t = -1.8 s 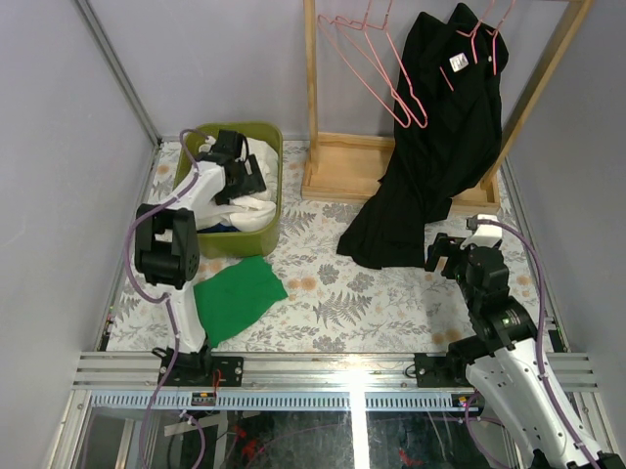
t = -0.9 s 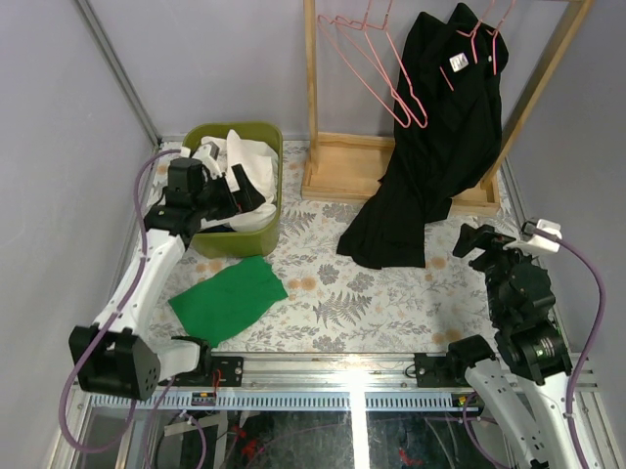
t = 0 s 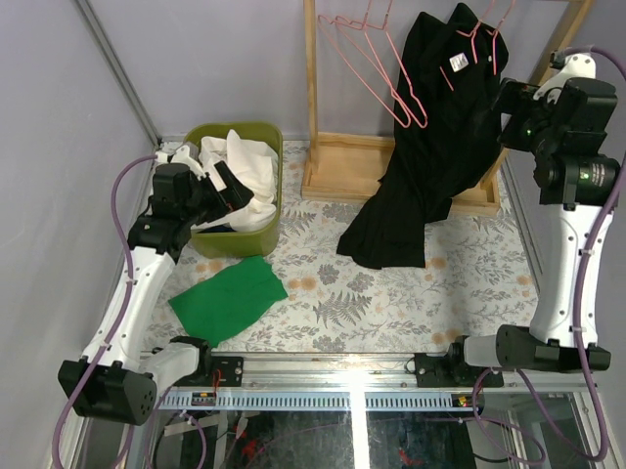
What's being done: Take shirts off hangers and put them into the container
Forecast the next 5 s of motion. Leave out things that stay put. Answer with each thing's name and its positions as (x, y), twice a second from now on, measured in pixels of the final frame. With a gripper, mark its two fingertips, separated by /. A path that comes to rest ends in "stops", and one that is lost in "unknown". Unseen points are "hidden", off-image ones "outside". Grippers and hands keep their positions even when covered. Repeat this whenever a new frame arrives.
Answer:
black shirt with white label: (423, 151) (423, 151) (423, 151) (423, 151) (423, 151) (421, 150) (419, 148) (416, 146) (413, 152) (405, 192) (401, 212)
pink wire hanger: (462, 66) (462, 66) (462, 66) (462, 66) (462, 66) (459, 65) (457, 62) (456, 56) (459, 72) (439, 144) (424, 183)
robot's left gripper: (222, 204)/(251, 191) (225, 211)/(255, 199) (225, 211)/(255, 200) (224, 211)/(254, 199) (209, 211)/(241, 196) (189, 209)/(220, 189) (200, 209)/(230, 191) (204, 207)/(234, 191) (207, 204)/(238, 189) (220, 206)/(249, 193) (232, 209)/(260, 196)
robot's right gripper: (477, 116)/(519, 124) (470, 117)/(510, 125) (471, 103)/(504, 111) (470, 90)/(494, 96) (455, 106)/(472, 110) (438, 122)/(448, 124) (450, 117)/(450, 117) (446, 111)/(447, 111) (453, 120)/(453, 120) (435, 205)/(435, 205) (437, 236)/(437, 236)

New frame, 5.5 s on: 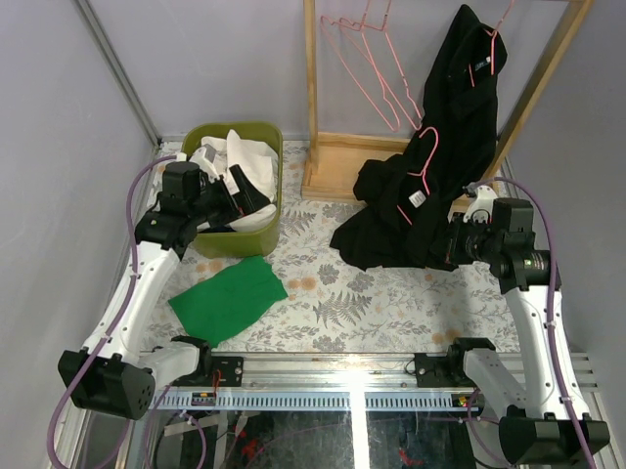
black shirt with white label: (399, 219) (392, 223) (371, 222) (339, 236) (331, 255) (331, 264) (331, 264) (331, 264) (332, 269) (331, 272) (330, 274)
pink wire hanger: (416, 199) (403, 214) (375, 210) (365, 203) (368, 212) (367, 220) (366, 221) (365, 221) (357, 235) (331, 240) (317, 240)
robot's left gripper: (241, 210)/(268, 199) (244, 211)/(271, 201) (268, 199)/(293, 198) (265, 183)/(289, 189) (271, 186)/(296, 190) (338, 205)/(363, 218) (363, 178)/(383, 185) (376, 178)/(386, 181) (372, 190)/(373, 190) (319, 194)/(319, 194) (313, 199)/(314, 199)
robot's right gripper: (432, 247)/(432, 247) (425, 263)/(425, 263) (404, 265)/(404, 265) (402, 263)/(402, 263) (401, 264)/(401, 263) (399, 269)/(399, 269) (399, 270)/(399, 270) (398, 271)/(398, 271) (398, 272)/(405, 268) (403, 247)/(423, 239) (390, 256)/(404, 249)

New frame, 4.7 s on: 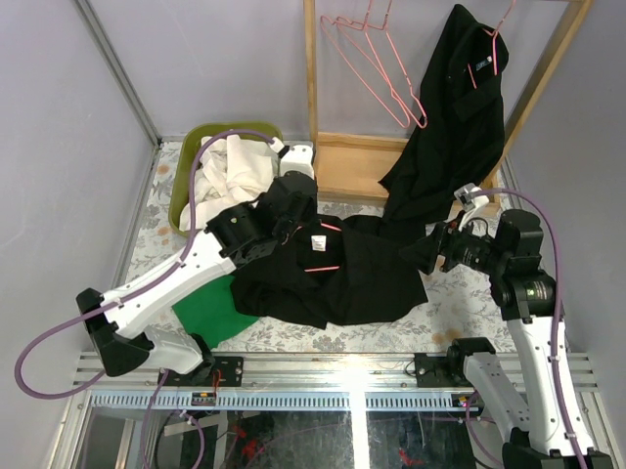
robot's right gripper: (400, 250)/(416, 241) (373, 267)/(389, 257) (386, 239)/(406, 235) (393, 242)/(395, 241) (394, 250)/(404, 247) (406, 245)/(406, 245) (423, 237)/(423, 237) (419, 238)/(424, 238) (386, 238)/(404, 231) (376, 252)/(400, 245) (393, 240)/(397, 239)

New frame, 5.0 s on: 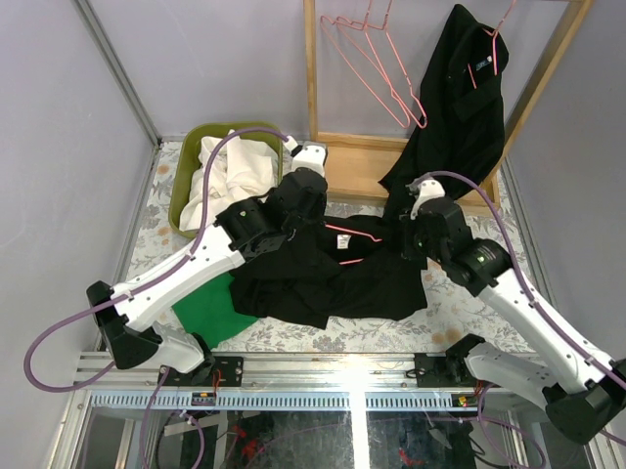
pink wire hanger: (319, 241) (317, 242) (306, 235) (305, 233) (303, 235) (305, 237) (310, 240) (317, 243) (319, 245) (320, 245) (340, 233)
robot's left gripper: (316, 202)/(316, 202) (316, 204)/(317, 204) (304, 198)/(305, 199) (303, 200)/(303, 200) (302, 201)/(302, 201) (306, 202)/(307, 203) (318, 210)/(319, 211) (317, 210)/(321, 213) (276, 224)/(309, 233) (280, 228)/(301, 232) (283, 231)/(290, 232)
robot's right gripper: (396, 238)/(399, 238) (420, 236)/(421, 236) (400, 243)/(401, 243) (410, 242)/(412, 242) (404, 254)/(425, 245) (405, 254)/(429, 241) (363, 277)/(377, 259) (368, 273)/(368, 273) (370, 273)/(370, 273) (373, 274)/(373, 274) (377, 276)/(377, 276)

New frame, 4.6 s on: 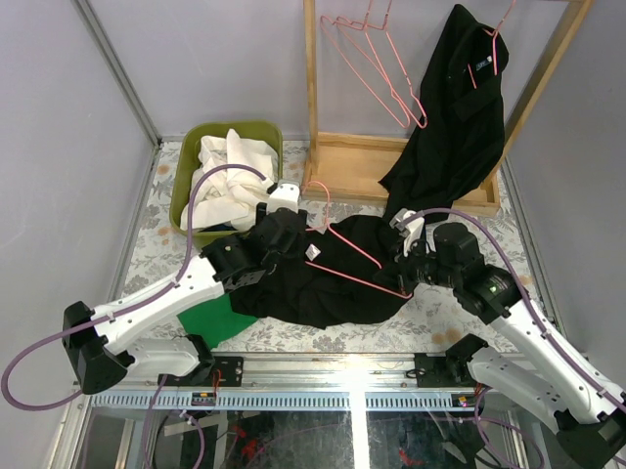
pink wire hanger: (320, 245) (347, 228) (374, 211) (408, 195) (436, 183) (424, 195) (437, 163) (451, 129) (447, 100) (434, 84) (423, 75)
robot's left gripper: (278, 229)/(297, 232) (285, 232)/(287, 233) (270, 225)/(270, 225) (294, 233)/(294, 233) (342, 278)/(343, 278) (338, 266)/(347, 272) (328, 258)/(351, 272) (315, 245)/(347, 261) (304, 244)/(339, 259) stops
robot's right gripper: (375, 275)/(375, 275) (379, 277)/(379, 277) (402, 274)/(402, 274) (442, 257)/(442, 257) (453, 252)/(453, 252) (440, 252)/(440, 252) (461, 245)/(461, 245) (445, 201)/(445, 201) (451, 166)/(451, 166) (446, 117)/(446, 117) (431, 93)/(432, 93)

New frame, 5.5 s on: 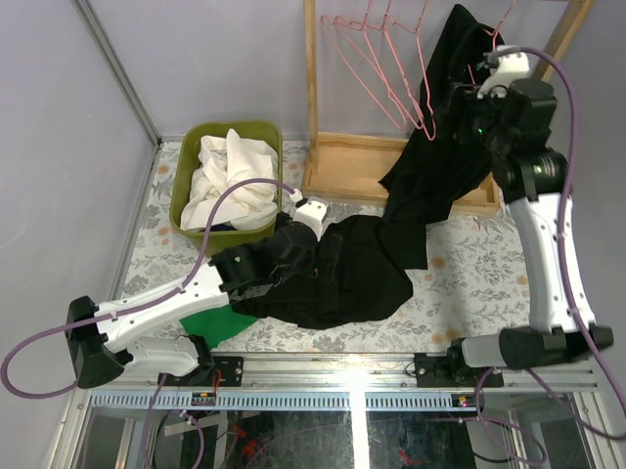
black shirt with white label: (330, 278) (330, 278) (330, 279) (330, 284) (338, 279) (328, 289) (322, 297) (323, 301) (323, 302) (320, 284) (316, 265)
robot's left gripper: (301, 244)/(336, 258) (310, 260)/(343, 274) (322, 274)/(353, 286) (337, 291)/(341, 292) (357, 254)/(357, 255) (324, 255)/(324, 256) (324, 270)/(344, 283) (321, 288)/(349, 303) (329, 292)/(341, 297) (326, 279)/(327, 280) (307, 201)/(309, 202)
robot's right gripper: (435, 113)/(469, 111) (450, 183)/(483, 190) (445, 219)/(477, 229) (442, 226)/(475, 235) (449, 226)/(484, 235) (452, 226)/(488, 236) (450, 227)/(485, 237) (444, 233)/(479, 241) (440, 244)/(474, 252) (435, 257)/(461, 266) (433, 262)/(457, 270)

